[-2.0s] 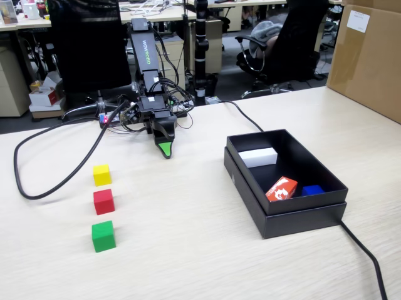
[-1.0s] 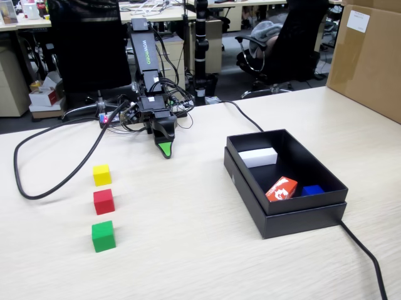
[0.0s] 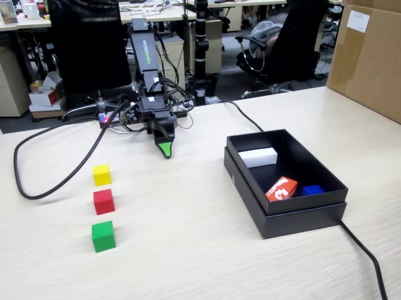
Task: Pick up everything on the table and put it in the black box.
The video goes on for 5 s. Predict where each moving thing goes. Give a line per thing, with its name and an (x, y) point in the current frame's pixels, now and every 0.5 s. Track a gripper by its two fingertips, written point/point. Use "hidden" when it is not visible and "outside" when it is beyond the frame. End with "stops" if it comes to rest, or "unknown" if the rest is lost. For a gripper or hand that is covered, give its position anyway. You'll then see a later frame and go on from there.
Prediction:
yellow cube: (102, 175) (102, 175) (102, 175) (102, 175) (102, 175) (102, 175) (102, 175) (102, 175) (102, 175) (108, 165) (143, 132)
black robot gripper: (170, 139)/(168, 157) (164, 132)/(162, 144) (154, 121)/(154, 124) (124, 126)/(128, 124) (103, 148)/(112, 133) (101, 162)/(109, 147) (99, 177)/(106, 161) (100, 185)/(105, 168) (102, 187)/(105, 171) (109, 174)/(110, 163) (146, 140)/(145, 132)

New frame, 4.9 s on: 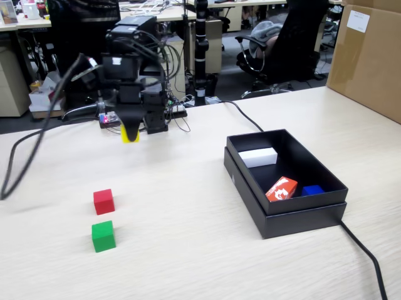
yellow cube: (130, 132) (199, 131) (242, 140) (252, 170) (254, 176) stops
red cube: (104, 202) (104, 202) (106, 201) (106, 201) (108, 201) (108, 201) (108, 201) (108, 201) (108, 201) (120, 183) (136, 161)
black robot gripper: (132, 141)/(132, 132) (204, 138)/(197, 131) (251, 146)/(238, 139) (253, 150)/(238, 144) (221, 121)/(210, 126) (152, 150)/(151, 144) (128, 172)/(131, 160) (116, 188)/(121, 174) (105, 204)/(111, 188) (117, 191)/(121, 177) (135, 171)/(136, 159)

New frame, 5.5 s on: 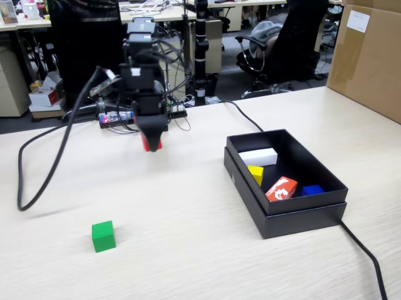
red cube: (151, 139) (214, 130) (242, 138) (245, 151) (246, 161) (247, 171) stops
green cube: (103, 236) (103, 236) (103, 236) (103, 236) (103, 236) (103, 236) (103, 236) (103, 236) (103, 236) (103, 232) (117, 198)
black robot gripper: (154, 151)/(152, 141) (221, 139)/(211, 131) (251, 146)/(238, 137) (223, 158)/(215, 149) (174, 164)/(172, 156) (125, 170)/(130, 164) (102, 214)/(112, 201) (92, 240)/(104, 222) (95, 245)/(105, 226) (101, 243)/(106, 226) (118, 211)/(120, 197)

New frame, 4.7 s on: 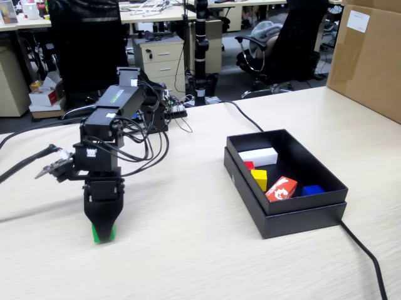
green cube: (103, 229) (154, 163) (227, 121) (257, 144) (264, 158) (268, 169) stops
black robot gripper: (104, 241)/(107, 226) (159, 173)/(154, 163) (237, 127)/(223, 121) (268, 150)/(253, 142) (266, 143)/(250, 140) (257, 118)/(238, 125) (177, 146)/(172, 152) (173, 146)/(168, 157) (171, 139)/(169, 156) stops

